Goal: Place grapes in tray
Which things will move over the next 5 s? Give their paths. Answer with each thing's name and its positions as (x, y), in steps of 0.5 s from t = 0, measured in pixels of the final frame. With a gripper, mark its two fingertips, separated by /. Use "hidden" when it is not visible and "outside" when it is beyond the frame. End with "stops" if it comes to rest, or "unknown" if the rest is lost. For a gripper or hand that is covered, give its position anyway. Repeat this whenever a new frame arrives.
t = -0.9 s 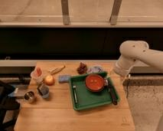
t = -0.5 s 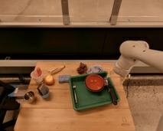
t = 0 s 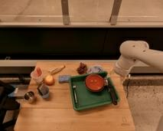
robot's right gripper: (109, 76)/(123, 84) (109, 76)/(123, 84) (108, 76)/(123, 83) (100, 70)/(114, 76) (90, 63)/(104, 68) (90, 62)/(104, 67) (80, 60)/(92, 64) (72, 61)/(84, 64) (73, 62)/(85, 65) (74, 67)/(86, 69) (78, 67)/(89, 69)

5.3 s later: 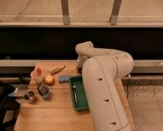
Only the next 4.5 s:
bunch of dark red grapes: (82, 69) (82, 69) (80, 66) (79, 62) (80, 62) (81, 69) (79, 81) (79, 83) (79, 87) (80, 95)
robot's right gripper: (78, 69)/(89, 71) (80, 70)/(85, 71) (81, 70)/(81, 71) (79, 66)/(80, 67) (82, 65)/(83, 65) (84, 74)/(85, 74) (82, 85)/(83, 85) (78, 86)/(86, 87) (75, 84)/(90, 87) (75, 84)/(90, 87)

